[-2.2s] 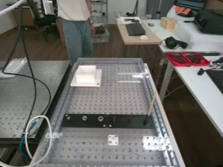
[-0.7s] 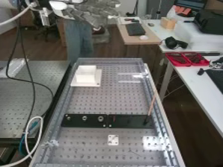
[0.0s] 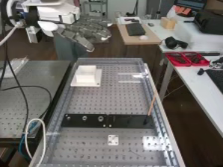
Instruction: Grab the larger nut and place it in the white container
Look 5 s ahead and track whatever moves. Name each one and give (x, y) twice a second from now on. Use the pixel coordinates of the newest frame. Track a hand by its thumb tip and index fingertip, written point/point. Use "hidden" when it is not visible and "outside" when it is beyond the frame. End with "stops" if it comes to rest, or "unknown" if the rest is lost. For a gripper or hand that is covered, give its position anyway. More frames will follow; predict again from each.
five-fingered robot hand: (91, 50)/(106, 38) (90, 87)/(104, 77) (88, 117)/(102, 108) (91, 126)/(103, 117) (95, 125)/(106, 114) (99, 121)/(109, 110) (102, 112)/(110, 101) (106, 119)/(113, 107) (108, 123)/(114, 111) (108, 125)/(114, 113) (108, 128)/(114, 116)
black-gloved human hand: outside (76, 16)/(81, 17) (75, 21)/(80, 20) (74, 24)/(80, 22) (74, 23)/(80, 21) (74, 23)/(80, 21) (76, 25)/(81, 23) (77, 30)/(83, 28) (78, 32)/(84, 30) (78, 33)/(84, 31) (78, 34)/(84, 32)

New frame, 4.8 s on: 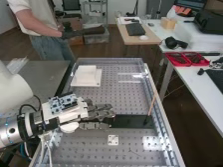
five-fingered robot hand: (109, 127)/(115, 116) (108, 129)/(114, 117) (107, 130)/(114, 119) (108, 129)/(114, 118) (109, 130)/(115, 118) (109, 130)/(115, 119) (106, 131)/(114, 120) (104, 134)/(112, 124) (102, 136)/(110, 126) (101, 137)/(110, 127) (101, 138)/(109, 128)
black-gloved human hand: (78, 34)/(84, 32) (78, 35)/(84, 33) (78, 35)/(84, 33) (78, 35)/(84, 33) (78, 35)/(84, 33) (78, 36)/(84, 34) (77, 36)/(83, 34) (76, 37)/(82, 34) (75, 36)/(82, 34) (75, 37)/(82, 34) (74, 38)/(80, 36)

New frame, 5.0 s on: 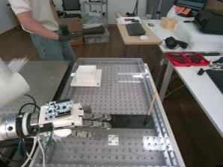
five-fingered robot hand: (101, 138)/(109, 128) (102, 138)/(111, 128) (103, 137)/(112, 128) (105, 129)/(113, 119) (102, 104)/(109, 93) (97, 69)/(101, 58) (98, 55)/(100, 45) (104, 55)/(107, 48) (106, 58)/(109, 51) (108, 62)/(110, 56) (109, 68)/(113, 62)
black-gloved human hand: (74, 38)/(80, 36) (74, 38)/(80, 36) (75, 38)/(82, 36) (76, 32)/(82, 30) (73, 22)/(79, 19) (71, 13)/(76, 10) (73, 12)/(79, 10) (77, 14)/(82, 12) (78, 15)/(83, 13) (80, 17)/(85, 15) (81, 20)/(86, 18)

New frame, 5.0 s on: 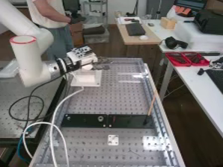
five-fingered robot hand: (109, 68)/(113, 62) (107, 70)/(110, 65) (106, 64)/(111, 58) (108, 52)/(114, 43) (125, 45)/(135, 32) (151, 44)/(167, 28) (147, 61)/(165, 48) (144, 61)/(161, 48) (139, 58)/(157, 46) (133, 53)/(150, 40) (125, 45)/(143, 31)
black-gloved human hand: (81, 20)/(86, 18) (81, 20)/(85, 18) (77, 9)/(82, 8) outside outside outside outside outside outside outside outside

